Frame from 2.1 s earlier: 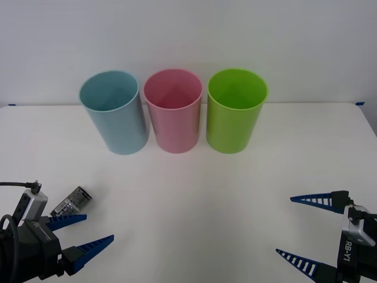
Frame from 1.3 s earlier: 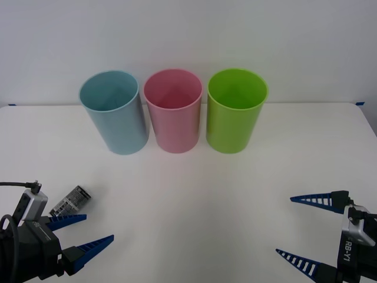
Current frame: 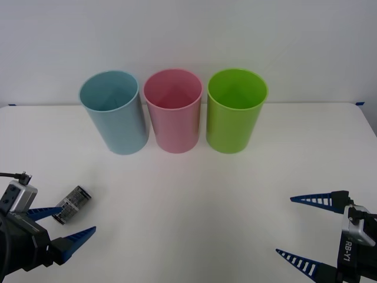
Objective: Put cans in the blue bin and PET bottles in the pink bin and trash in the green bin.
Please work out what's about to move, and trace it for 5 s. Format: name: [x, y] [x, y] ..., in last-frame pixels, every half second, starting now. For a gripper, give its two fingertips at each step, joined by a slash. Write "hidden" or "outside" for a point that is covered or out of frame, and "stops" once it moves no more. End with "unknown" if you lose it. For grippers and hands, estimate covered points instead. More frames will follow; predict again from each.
robot's left gripper: [93, 230]/[62, 211] [67, 222]/[35, 201] [58, 217]/[28, 196] [65, 209]/[37, 190] [73, 211]/[47, 192] [85, 214]/[60, 196] [91, 213]/[67, 197] [93, 214]/[68, 198] [87, 209]/[75, 199] [83, 201]/[81, 199] [84, 197]/[82, 195]

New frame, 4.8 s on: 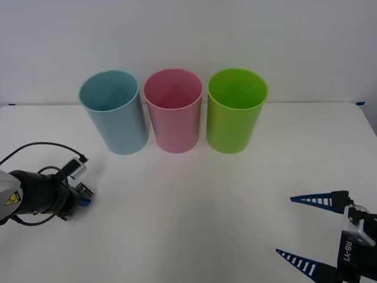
black and silver can: [74, 202] [70, 209] [74, 215] [78, 196] [65, 158] [52, 120] [59, 97] [74, 82] [89, 67] [99, 68] [102, 71]
robot's left gripper: [86, 198]/[84, 196] [81, 205]/[79, 203] [86, 212]/[84, 211] [92, 190]/[90, 188] [84, 156]/[82, 154] [62, 109]/[60, 108] [65, 76]/[62, 75] [81, 61]/[78, 60] [99, 56]/[96, 55] [110, 59]/[108, 59] [110, 60]/[108, 59]

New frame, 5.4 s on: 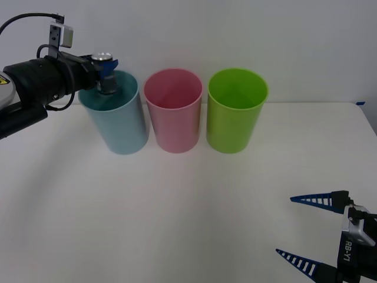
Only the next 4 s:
robot's left gripper: [116, 62]/[101, 57] [124, 64]/[96, 54] [126, 58]/[98, 49] [119, 48]/[95, 41] [103, 64]/[85, 53] [71, 121]/[56, 101] [59, 183]/[42, 157] [73, 223]/[52, 197] [85, 238]/[62, 213]

